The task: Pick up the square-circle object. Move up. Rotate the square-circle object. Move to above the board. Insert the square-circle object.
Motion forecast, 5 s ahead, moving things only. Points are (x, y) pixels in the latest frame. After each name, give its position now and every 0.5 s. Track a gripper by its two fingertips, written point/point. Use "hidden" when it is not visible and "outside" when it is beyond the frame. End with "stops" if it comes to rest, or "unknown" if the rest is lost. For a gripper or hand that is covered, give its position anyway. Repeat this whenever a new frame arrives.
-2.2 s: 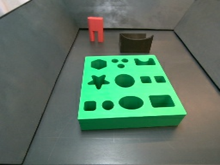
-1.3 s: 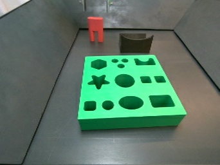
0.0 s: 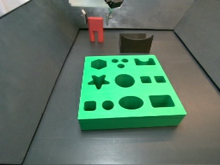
red two-legged square-circle peg: (96, 29) (96, 29) (96, 29) (96, 25) (96, 21) (97, 17) (97, 6) (97, 1) stops
gripper: (107, 25)/(88, 24) (106, 27)/(88, 26) (101, 27)/(93, 26) (101, 27)/(93, 26) (102, 24)/(94, 23) (102, 14)/(93, 13) (102, 3)/(92, 2) outside outside outside outside

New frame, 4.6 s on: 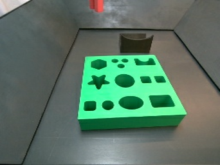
red two-legged square-circle peg: (96, 0) (96, 0) (96, 0) (95, 0) (95, 0) (95, 0) (95, 0) (95, 0) (95, 9) (95, 24) (96, 34)
gripper: outside outside outside outside outside outside outside outside (90, 5)/(101, 5) (91, 21)/(101, 21) (93, 34)/(102, 34)

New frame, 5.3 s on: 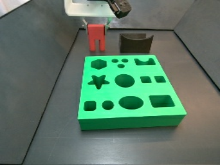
gripper: (93, 34)/(102, 34) (87, 31)/(108, 31) (85, 17)/(108, 17) (85, 18)/(107, 16) (87, 19)/(105, 14) (90, 20)/(102, 14) (93, 21)/(99, 13) (98, 21)/(95, 13) (101, 20)/(92, 14) (104, 20)/(89, 15) (107, 18)/(86, 16)

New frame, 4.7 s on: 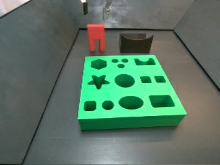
red two-legged square-circle peg: (96, 37) (96, 37) (96, 37) (96, 37) (97, 30) (97, 22) (98, 8) (99, 0) hidden hidden hidden
gripper: (106, 19)/(88, 15) (107, 18)/(86, 16) (107, 18)/(85, 17) (107, 30)/(86, 29) (101, 37)/(92, 37) (103, 26)/(93, 26) (105, 9)/(94, 9) outside outside outside outside

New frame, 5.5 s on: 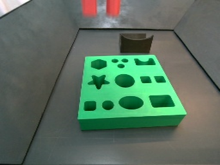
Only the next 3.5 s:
red two-legged square-circle peg: (100, 0) (96, 25) (92, 53) (95, 74) (96, 86) (104, 86) (99, 90) (91, 95)
green board with shaped holes: (128, 89) (128, 89) (128, 89) (128, 89) (128, 89) (128, 89) (125, 89) (122, 89)
gripper: outside (108, 24)/(85, 24) (106, 54)/(85, 55) (107, 76)/(88, 77) (107, 86)/(88, 87) (114, 87)/(95, 88) (112, 87)/(93, 87) (101, 96)/(84, 96)

